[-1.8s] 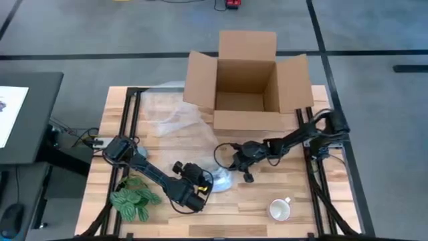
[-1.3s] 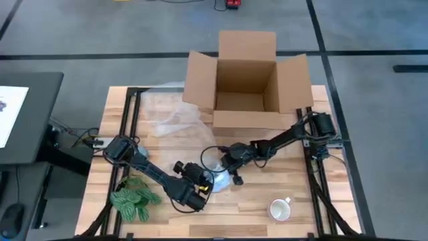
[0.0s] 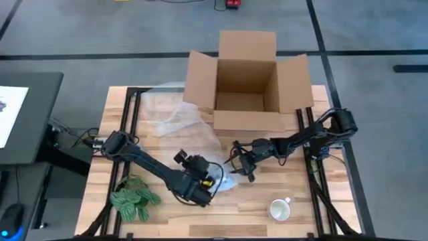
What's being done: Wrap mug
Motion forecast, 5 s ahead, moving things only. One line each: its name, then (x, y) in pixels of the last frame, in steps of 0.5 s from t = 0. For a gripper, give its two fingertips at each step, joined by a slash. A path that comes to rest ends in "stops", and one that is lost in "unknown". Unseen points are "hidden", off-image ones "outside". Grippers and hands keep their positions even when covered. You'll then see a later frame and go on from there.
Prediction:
bubble-wrapped blue mug: (217, 178) (213, 181) (215, 180) (220, 175) (235, 161) (250, 147) (239, 72) (235, 94) hidden hidden hidden
left gripper: (209, 175)/(210, 178) (199, 181)/(202, 185) (198, 173)/(203, 182) (197, 171)/(204, 181) (197, 170)/(203, 179) (196, 170)/(203, 176) (197, 171)/(204, 177) (200, 170)/(206, 176) stops
right gripper: (224, 163)/(230, 173) (210, 171)/(221, 180) (210, 170)/(221, 180) (221, 164)/(226, 173) (240, 146)/(243, 156) (259, 127)/(261, 139) (245, 61)/(245, 72) (230, 89)/(233, 97) (222, 98)/(227, 104) (221, 97)/(226, 105) (220, 94)/(228, 106)

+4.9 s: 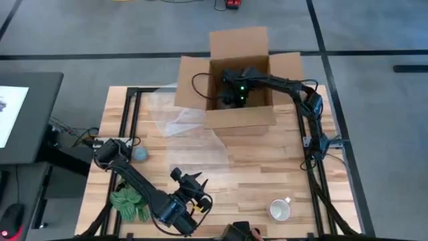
bubble wrap sheet: (187, 129) (187, 129) (187, 129) (187, 129) (187, 129) (187, 129) (187, 129) (187, 129) (192, 149) (193, 155) (194, 156)
left gripper: (202, 172)/(208, 179) (202, 172)/(208, 179) (202, 171)/(208, 178) (203, 171)/(209, 177) (203, 170)/(209, 177) (205, 170)/(211, 176) (205, 167)/(211, 173) (204, 161)/(210, 167) (212, 183)/(215, 186) (205, 185)/(210, 190) (204, 193)/(210, 200)
right gripper: (220, 96)/(227, 106) (222, 88)/(231, 102) (231, 89)/(239, 105) (239, 90)/(247, 108) (248, 90)/(255, 111) (264, 154)/(274, 169) (276, 191)/(287, 204) (283, 189)/(290, 204) (285, 190)/(291, 206) (281, 189)/(287, 204) (279, 190)/(285, 205)

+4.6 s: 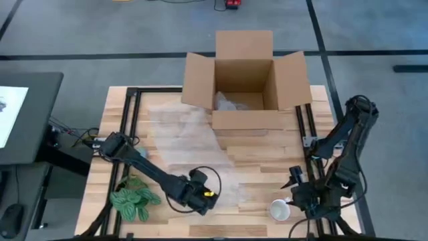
white mug: (280, 210) (280, 210) (280, 210) (280, 210) (280, 210) (260, 204) (221, 193) (214, 178) (210, 174) (207, 172) (206, 172)
bubble wrap sheet: (193, 155) (194, 157) (194, 157) (198, 169) stops
left gripper: (203, 183)/(209, 190) (204, 195)/(210, 202) (203, 190)/(205, 193) (207, 201)/(210, 204) (202, 200)/(207, 205) (192, 201)/(199, 208) (181, 204)/(188, 210) (171, 209)/(179, 216) (168, 207)/(175, 214) (169, 206)/(177, 212) (179, 184)/(186, 189)
right gripper: (280, 188)/(286, 204) (279, 190)/(284, 206) (278, 193)/(284, 208) (276, 194)/(281, 209) (271, 200)/(276, 210) (256, 198)/(259, 203) (225, 188)/(227, 193) (215, 171)/(216, 176) (211, 166)/(213, 172) (206, 163)/(210, 172) (208, 160)/(212, 172)

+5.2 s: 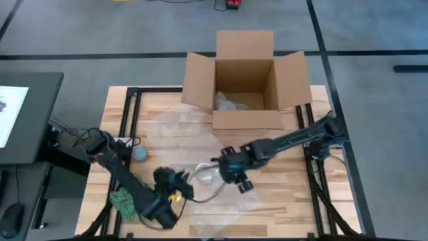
bubble wrap sheet: (199, 171) (199, 171) (199, 171) (199, 171) (199, 171) (201, 172) (208, 176) (213, 184) (216, 187) stops
left gripper: (185, 170)/(190, 175) (183, 145)/(184, 153) (176, 125)/(175, 134) (168, 117)/(167, 123) (169, 119)/(169, 123) (176, 132)/(176, 135) (190, 151)/(190, 154) (192, 172)/(192, 174) (196, 189)/(196, 193) (201, 206)/(201, 212) (186, 220)/(188, 229)
right gripper: (211, 159)/(215, 172) (239, 178)/(244, 192) (248, 185)/(253, 199) (246, 184)/(251, 197) (245, 185)/(250, 197) (244, 187)/(248, 197) (242, 188)/(246, 197) (243, 189)/(246, 197) (247, 188)/(250, 196) (251, 186)/(254, 193) (259, 184)/(263, 192)

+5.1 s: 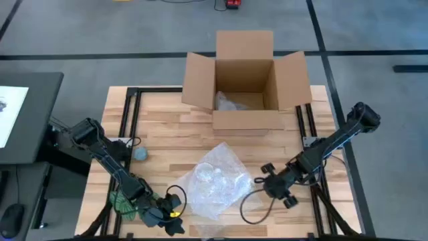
white mug: (206, 172) (206, 172) (206, 172) (208, 174) (211, 176) (213, 178) (215, 178) (214, 177) (209, 169) (205, 164) (204, 164)
bubble wrap sheet: (217, 186) (217, 186) (212, 187) (212, 189) (214, 190) (216, 191) (218, 191) (215, 188) (209, 186) (207, 182) (207, 182)
left gripper: (182, 222)/(185, 232) (207, 207)/(209, 214) (191, 211)/(194, 218) (189, 208)/(192, 213) (190, 203)/(192, 207) (190, 200)/(192, 203) (187, 200)/(189, 202) (186, 200)/(188, 203) (186, 204)/(188, 207) (187, 204)/(190, 207) (191, 172)/(194, 178)
right gripper: (261, 184)/(265, 191) (251, 194)/(257, 202) (241, 189)/(246, 197) (237, 188)/(240, 196) (233, 188)/(236, 195) (230, 185)/(233, 192) (227, 179)/(229, 186) (220, 177)/(221, 184) (207, 166)/(209, 173) (202, 158)/(204, 166) (214, 158)/(215, 166)

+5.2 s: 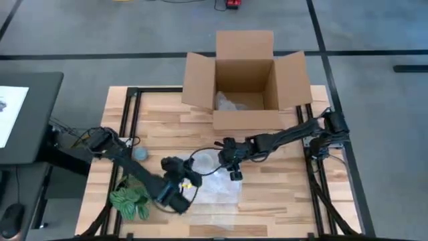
left gripper: (193, 159)/(196, 166) (190, 169)/(193, 176) (186, 179)/(190, 185) (186, 186)/(190, 192) (191, 188)/(195, 195) (195, 189)/(199, 198) (190, 187)/(195, 195) (180, 193)/(186, 200) (171, 198)/(177, 205) (174, 200)/(179, 207) (175, 202)/(181, 208)
right gripper: (218, 159)/(219, 167) (219, 168)/(221, 176) (220, 178)/(222, 186) (220, 184)/(223, 192) (219, 185)/(222, 193) (218, 186)/(221, 193) (220, 185)/(223, 193) (223, 183)/(226, 192) (226, 181)/(229, 190) (214, 169)/(216, 178) (207, 162)/(209, 170)

